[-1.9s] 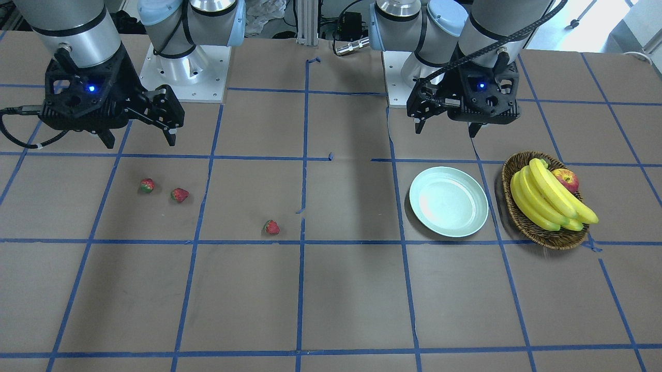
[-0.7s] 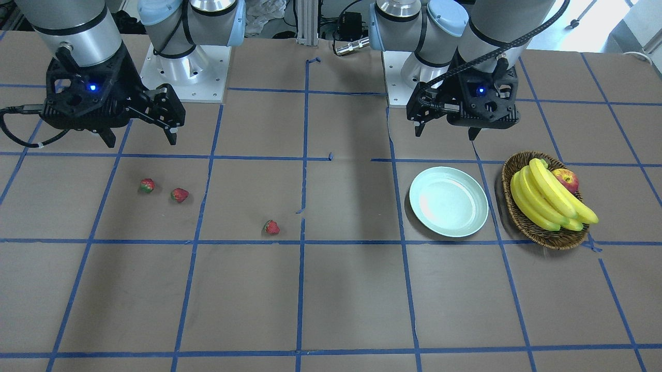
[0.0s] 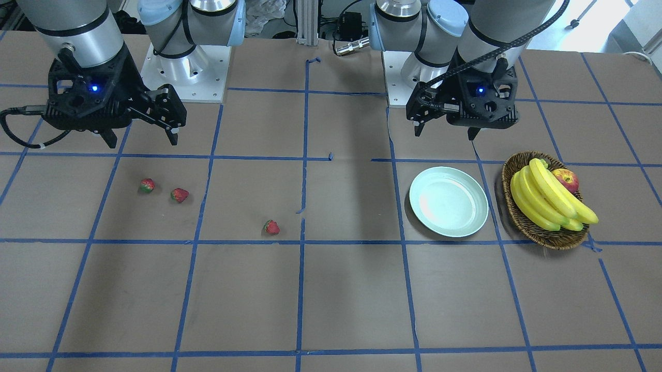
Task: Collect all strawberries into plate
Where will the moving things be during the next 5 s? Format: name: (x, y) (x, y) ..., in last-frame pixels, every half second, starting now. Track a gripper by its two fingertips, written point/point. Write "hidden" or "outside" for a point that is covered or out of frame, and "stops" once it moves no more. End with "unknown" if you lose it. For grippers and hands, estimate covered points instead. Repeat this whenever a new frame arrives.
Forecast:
red strawberry: (147, 186) (147, 186) (147, 186) (147, 186) (147, 186) (147, 186) (151, 190) (156, 196) (175, 200) (232, 200) (290, 199)
robot's right gripper: (173, 142)/(117, 144) (175, 147)/(120, 149) (158, 169)/(108, 172) (156, 176)/(114, 182) (154, 176)/(117, 184) (161, 178)/(130, 184) (161, 185)/(132, 190) (155, 191)/(143, 192) (188, 206)/(174, 206) (279, 198)/(266, 197) (338, 195)/(326, 193)

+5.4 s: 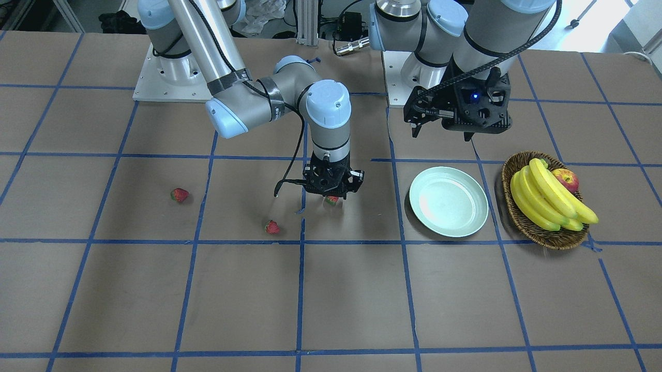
red strawberry: (333, 198) (324, 203) (316, 207) (309, 210) stops
red strawberry: (179, 194) (179, 194) (179, 194) (179, 194) (182, 195) (205, 201) (216, 205) hidden hidden hidden (349, 215)
robot's right gripper: (344, 197)/(324, 194) (302, 207)/(266, 202) (227, 201)/(189, 202) (202, 195)/(165, 201) (192, 196)/(165, 201) (193, 203)/(179, 204) (278, 199)/(263, 198) (345, 190)/(331, 188) (351, 197)/(338, 195) (356, 196)/(327, 192) (312, 194)/(275, 189)

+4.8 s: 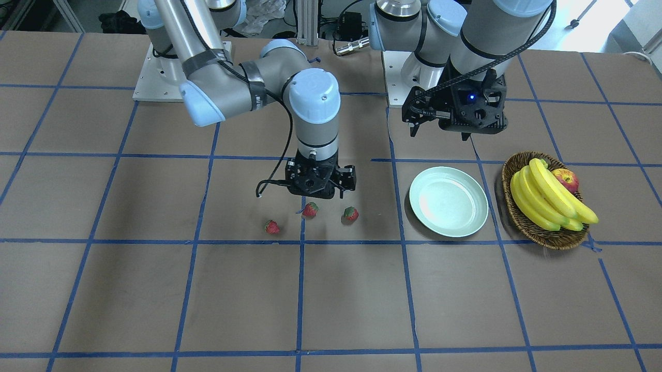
red strawberry: (271, 227) (271, 227) (271, 227) (271, 227) (275, 235) (313, 218) (347, 199) (353, 192) (358, 188) stops
robot's right gripper: (330, 195)/(293, 190) (301, 201)/(265, 198) (293, 219)/(257, 214) (285, 226)/(255, 220) (280, 231)/(268, 229) (319, 222)/(307, 220) (364, 180)/(352, 180) (364, 180)/(342, 180) (332, 189)/(296, 187) (249, 166)/(205, 165) (210, 140)/(157, 137)

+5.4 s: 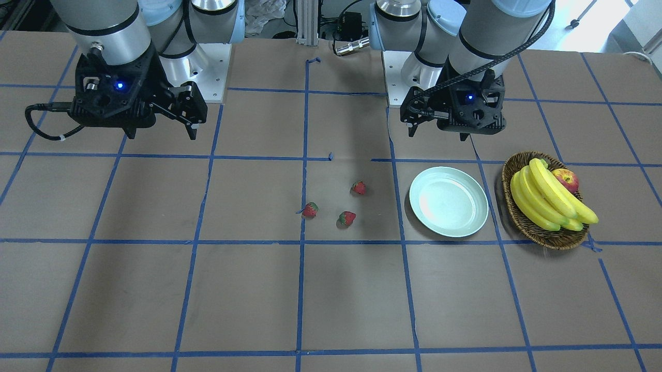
red strawberry: (346, 218) (346, 218) (346, 218) (346, 218) (346, 218) (346, 218) (346, 218) (346, 218) (346, 218) (349, 218) (365, 216)
red strawberry: (358, 188) hidden hidden hidden hidden hidden hidden (432, 186) (431, 194) (430, 203) (430, 203)
robot's left gripper: (461, 138)/(414, 134) (433, 159)/(390, 154) (394, 195)/(359, 193) (377, 189)/(349, 188) (378, 186)/(353, 186) (375, 192)/(364, 191) (429, 190)/(417, 190) (441, 185)/(422, 185) (406, 194)/(379, 196) (365, 212)/(340, 215) (359, 218)/(337, 221)

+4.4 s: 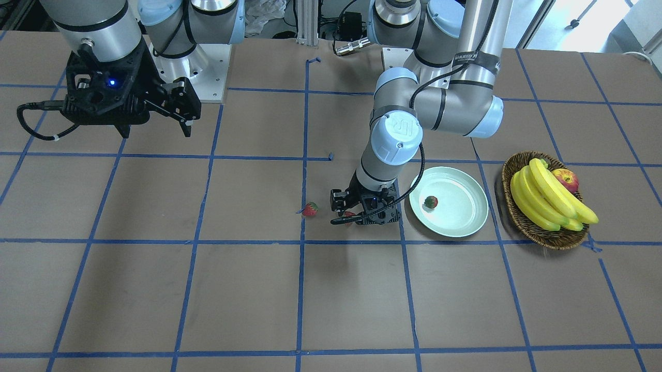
red strawberry: (346, 218) (363, 216) (379, 214) (396, 211) (415, 204) (427, 200) (425, 203) (422, 206) stops
robot's left gripper: (370, 210)/(344, 212) (360, 218)/(337, 221) (359, 222)/(345, 224) (414, 209)/(400, 210) (449, 195)/(435, 194) (446, 192)/(413, 192) (384, 195)/(350, 198) (340, 202)/(309, 206) (329, 206)/(303, 209) (320, 213)/(307, 214) (386, 211)/(372, 212)

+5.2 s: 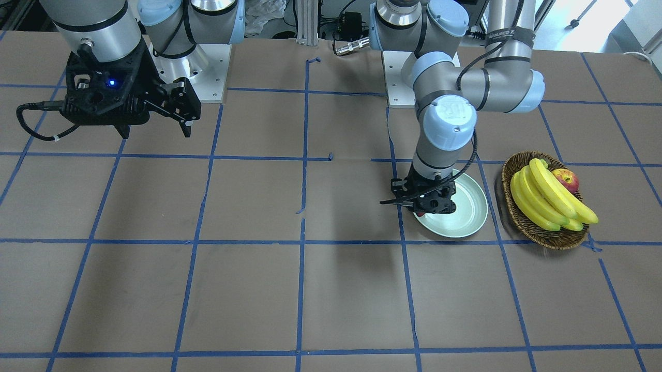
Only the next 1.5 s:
robot's left gripper: (425, 205)/(412, 204) (466, 194)/(452, 193) (477, 187)/(442, 185) (462, 156)/(418, 149)

